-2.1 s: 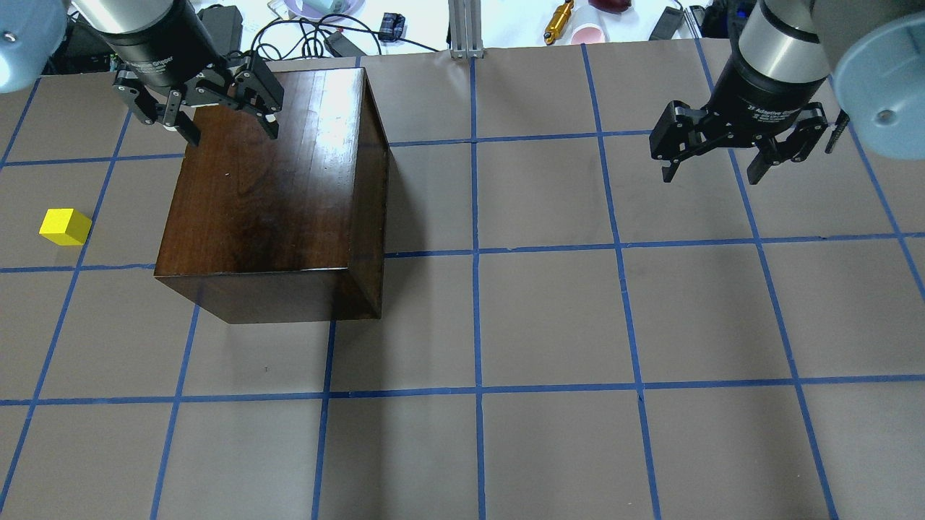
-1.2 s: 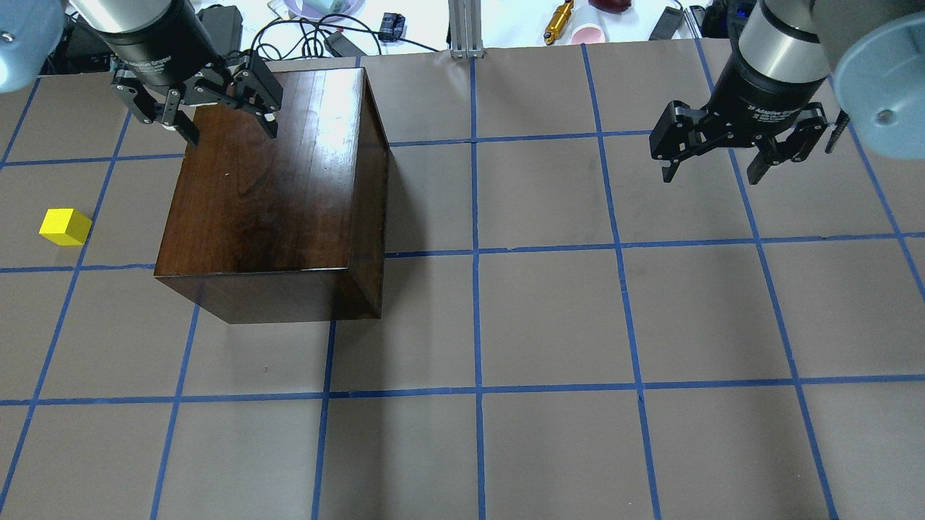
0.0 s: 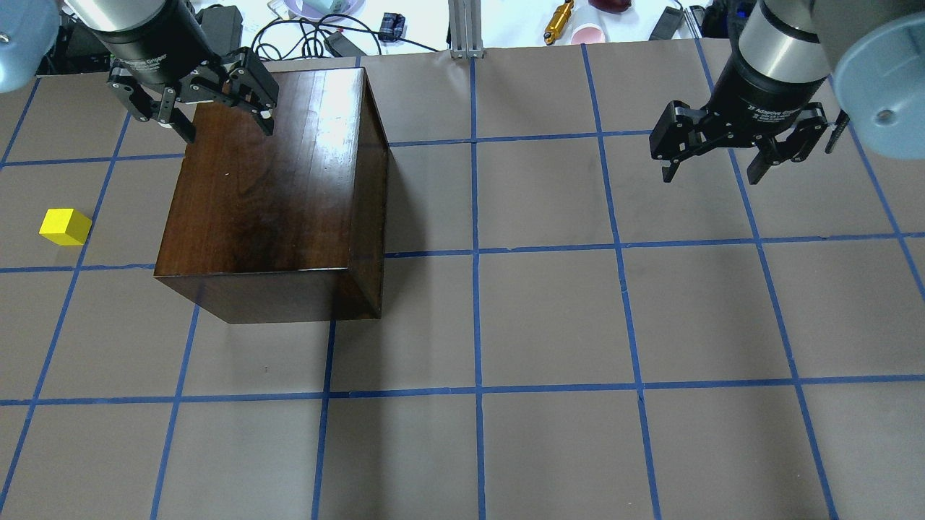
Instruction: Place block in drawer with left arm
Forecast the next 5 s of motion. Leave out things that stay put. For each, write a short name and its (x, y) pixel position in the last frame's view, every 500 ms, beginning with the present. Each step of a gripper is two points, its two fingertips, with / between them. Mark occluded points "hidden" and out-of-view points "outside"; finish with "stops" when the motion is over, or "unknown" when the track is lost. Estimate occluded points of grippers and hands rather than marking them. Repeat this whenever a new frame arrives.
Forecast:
robot's left gripper: (200, 137)/(271, 129) (201, 131)/(270, 124) (160, 137)/(222, 128) (112, 150)/(168, 143) (105, 162)/(151, 146) (133, 176)/(168, 161) (157, 190)/(187, 178) (167, 201)/(196, 189) (172, 204)/(199, 193) (168, 200)/(194, 190) (163, 200)/(188, 191)

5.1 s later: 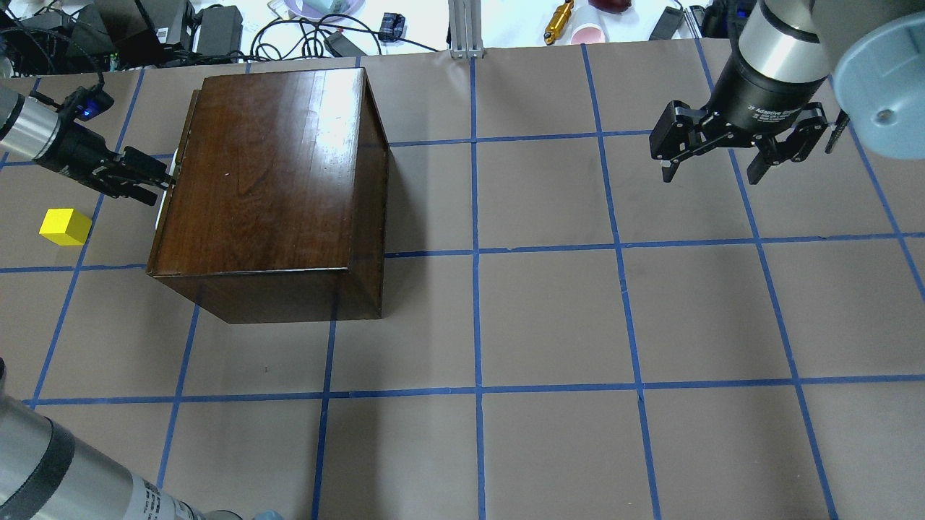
wooden drawer with metal handle: (228, 192) (220, 193) (212, 194) (202, 194) (194, 194) (181, 195) (175, 195) (166, 196) stops
robot's left gripper: (161, 201)/(187, 192) (153, 202)/(178, 193) (142, 203)/(170, 195) (129, 204)/(158, 198) (110, 208)/(139, 202) (98, 210)/(129, 204) (90, 211)/(122, 206) (82, 211)/(115, 206) (61, 219)/(95, 213) (45, 209)/(82, 204) (30, 203)/(71, 202)

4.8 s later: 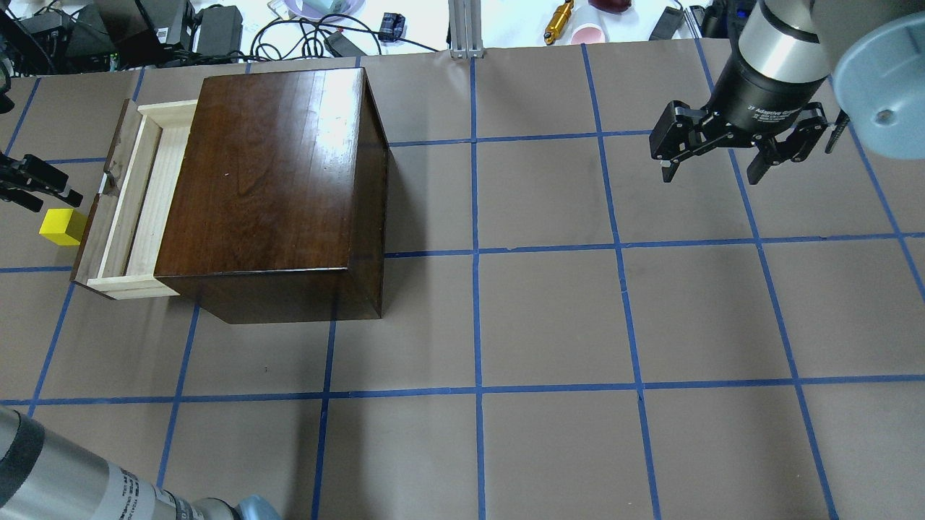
yellow block: (65, 227) (65, 227) (64, 227) (61, 227) (48, 220) (30, 210) (27, 190) (77, 169) (115, 176) (152, 182) (158, 186)
robot's left gripper: (31, 204)/(71, 202) (37, 208)/(79, 208) (46, 225)/(86, 225) (52, 232)/(84, 231) (44, 225)/(70, 225) (18, 214)/(45, 214) (15, 198)/(46, 196) (71, 174)/(104, 171) (122, 175)/(154, 170) (149, 188)/(178, 184) (153, 191)/(183, 187)

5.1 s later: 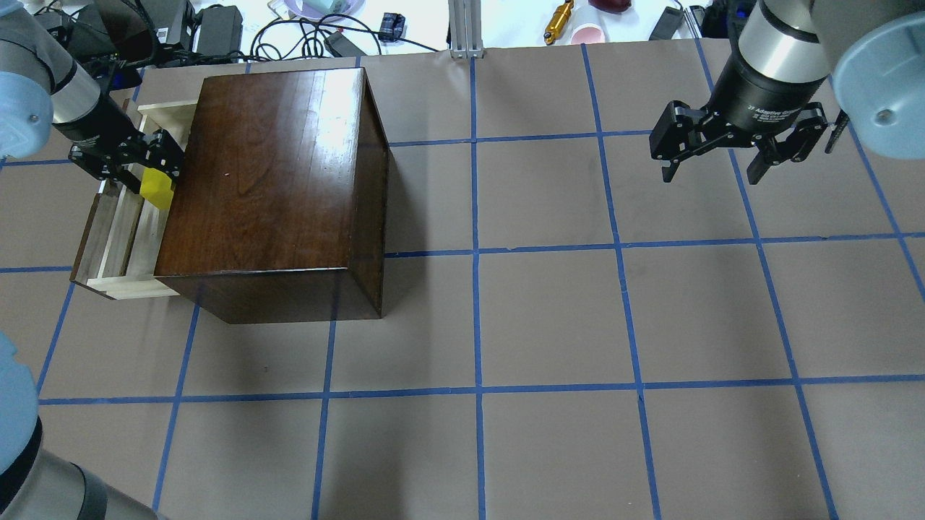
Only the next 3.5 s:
robot's left gripper: (149, 190)/(184, 185) (113, 174)/(167, 166) (81, 158)/(142, 149) (41, 149)/(112, 141) (91, 149)/(166, 140) (179, 160)/(254, 149) (195, 155)/(268, 144) (196, 148)/(269, 137)

